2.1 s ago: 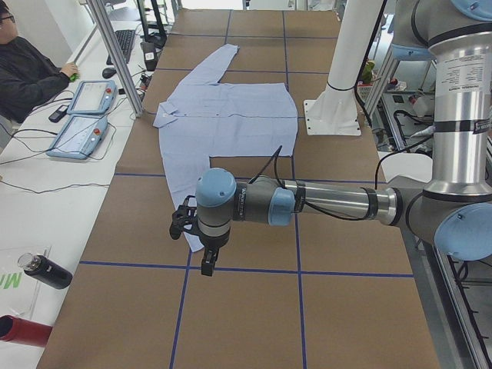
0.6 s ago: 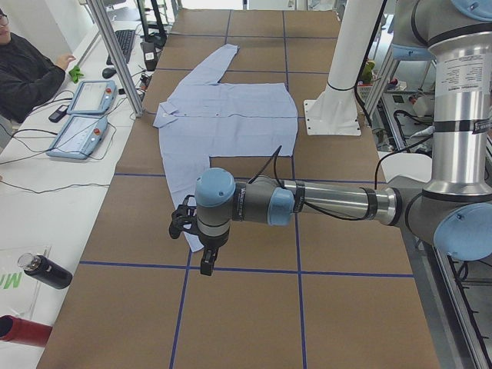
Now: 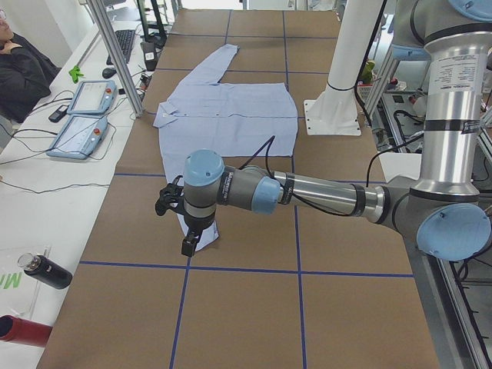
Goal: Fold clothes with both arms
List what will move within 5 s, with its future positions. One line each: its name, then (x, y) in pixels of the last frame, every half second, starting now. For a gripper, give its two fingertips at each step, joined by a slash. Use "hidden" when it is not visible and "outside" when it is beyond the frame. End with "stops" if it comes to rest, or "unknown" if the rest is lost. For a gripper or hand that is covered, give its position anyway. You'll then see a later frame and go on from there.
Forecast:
robot's left gripper: (191, 253)/(203, 228) (188, 245)/(201, 220) stops
robot's right gripper: (242, 3)/outside (239, 15)/(238, 11) (236, 31)/(235, 27) (235, 41)/(234, 36) (235, 47)/(234, 41) (237, 49)/(237, 43) (237, 50)/(237, 45) stops

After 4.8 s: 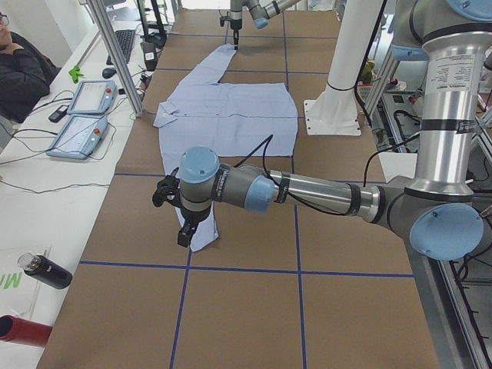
robot's right gripper: (237, 50)/(237, 48) (235, 48)/(235, 47) (232, 44)/(232, 44) (219, 42)/(219, 42) (209, 47)/(208, 47) (200, 55)/(199, 54) (200, 65)/(199, 65) (202, 75)/(202, 75) (202, 92)/(202, 92) (206, 109)/(206, 109) (212, 120)/(209, 117)

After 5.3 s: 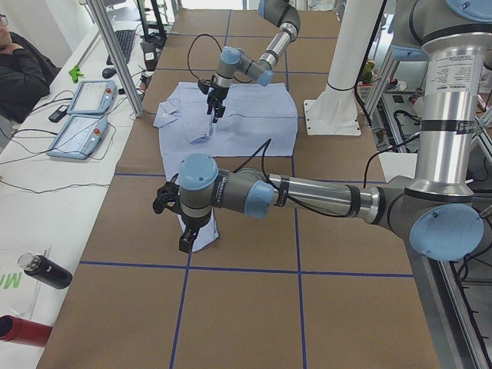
robot's left gripper: (189, 248)/(201, 222) (188, 244)/(199, 219) (192, 240)/(197, 216) (202, 245)/(202, 222) (209, 247)/(207, 225) (212, 248)/(210, 229) (213, 247)/(211, 230) (212, 244)/(212, 235) (212, 243)/(211, 235) (211, 241)/(211, 235) (210, 233)/(210, 233)
robot's right gripper: (214, 122)/(209, 115) (214, 120)/(208, 110) (214, 100)/(211, 90) (216, 76)/(215, 66) (220, 64)/(219, 55) stops

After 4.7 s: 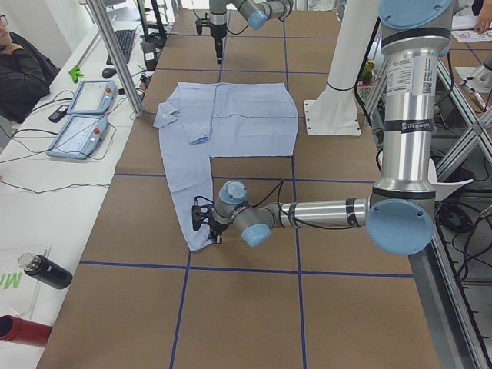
light blue long-sleeved shirt: (219, 135) (219, 134) (220, 131) (220, 129) (222, 126) (223, 123) (225, 121) stops
robot's left gripper: (211, 237)/(211, 237) (209, 226)/(209, 225) (203, 198)/(203, 198) (190, 154)/(190, 153) (191, 124)/(191, 124) (192, 103)/(192, 103) (198, 86)/(198, 85) (208, 78)/(208, 78) (213, 81)/(213, 81) (223, 90)/(223, 89) (232, 92)/(232, 92)
robot's right gripper: (220, 64)/(219, 54) (220, 63)/(219, 54) (218, 62)/(218, 52) (217, 59)/(217, 50) (218, 55)/(219, 47) (220, 47)/(222, 39) stops

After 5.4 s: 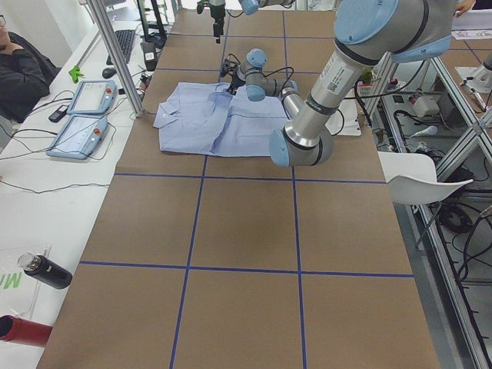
robot's left gripper: (229, 91)/(229, 91) (229, 88)/(229, 88) (229, 87)/(231, 78) (224, 88)/(229, 73) (203, 94)/(207, 80) (179, 102)/(179, 102) (166, 117)/(166, 117) (163, 130)/(163, 130) (162, 142)/(162, 142) (164, 148)/(164, 148) (161, 141)/(161, 141)

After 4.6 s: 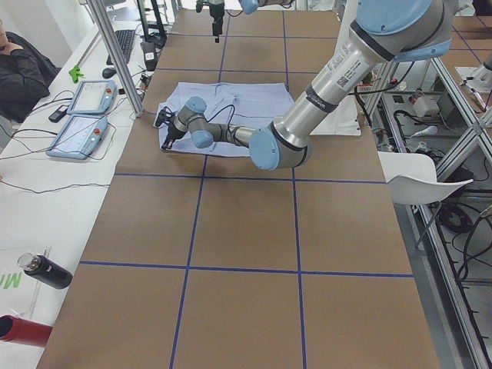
robot's left gripper: (164, 148)/(164, 148) (161, 140)/(161, 140) (164, 136)/(164, 136) (168, 142)/(168, 142) (169, 148)/(169, 148) (168, 149)/(168, 149) (161, 146)/(162, 145) (168, 146)/(172, 138) (191, 142)/(196, 126) (219, 137)/(221, 119) (239, 133)/(240, 114)
robot's right gripper: (218, 43)/(221, 35) (218, 42)/(221, 35) (218, 42)/(221, 35) (218, 42)/(221, 35) (218, 42)/(221, 35) (218, 42)/(221, 35) (218, 42)/(221, 34) (220, 40)/(223, 33) (230, 37)/(232, 30) (244, 40)/(244, 35) (260, 55)/(260, 50)

